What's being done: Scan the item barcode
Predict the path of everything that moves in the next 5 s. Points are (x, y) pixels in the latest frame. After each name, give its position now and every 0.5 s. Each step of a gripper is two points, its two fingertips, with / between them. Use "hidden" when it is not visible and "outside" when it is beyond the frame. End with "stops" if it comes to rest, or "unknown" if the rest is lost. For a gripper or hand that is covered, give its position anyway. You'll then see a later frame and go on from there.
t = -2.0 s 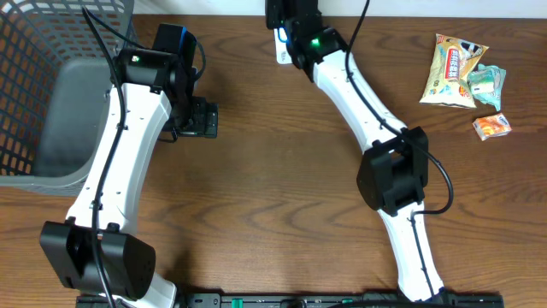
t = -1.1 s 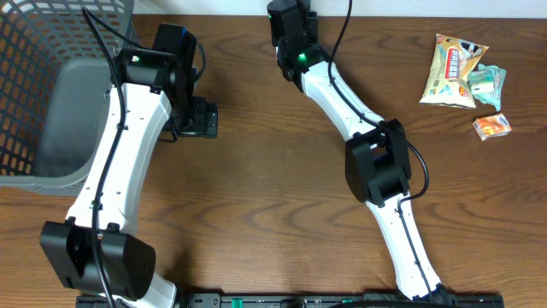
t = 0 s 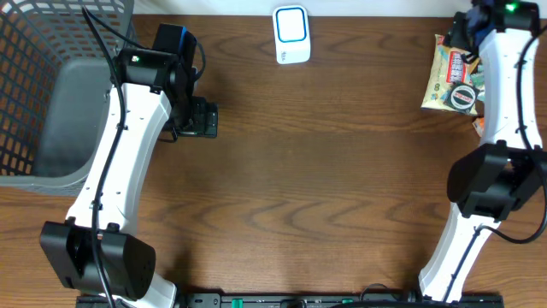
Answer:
robot's right gripper: (463, 37)/(506, 52) (436, 64)/(479, 80) (396, 86)/(450, 99) (393, 184)/(452, 188) (394, 208)/(450, 211) (393, 208)/(449, 212) (400, 203)/(456, 211) (425, 209)/(481, 225) (445, 206)/(500, 224) (437, 200)/(489, 215) (436, 205)/(488, 215)

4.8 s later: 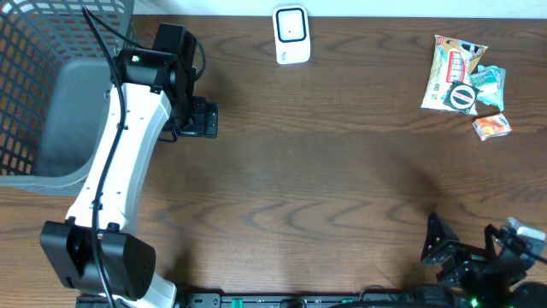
robot's right gripper: (435, 211)/(486, 223) (422, 191)/(475, 195) (406, 181)/(456, 180) (394, 174)/(442, 169) (390, 174)/(436, 169) (387, 178)/(433, 172) (389, 177)/(435, 173) stops

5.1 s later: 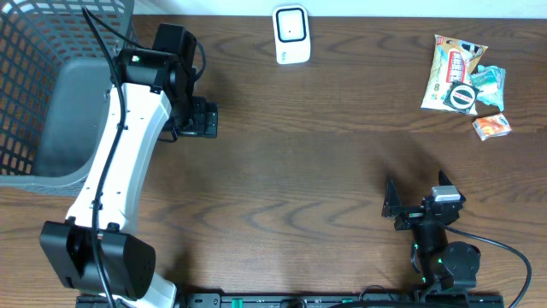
robot's left gripper: (158, 129)/(204, 130) (155, 138)/(202, 133) (166, 175)/(210, 177) (144, 209)/(192, 211) (150, 214)/(197, 220) (161, 188)/(206, 198) (164, 168)/(208, 179) (153, 169)/(197, 172) (148, 175)/(191, 173) stops

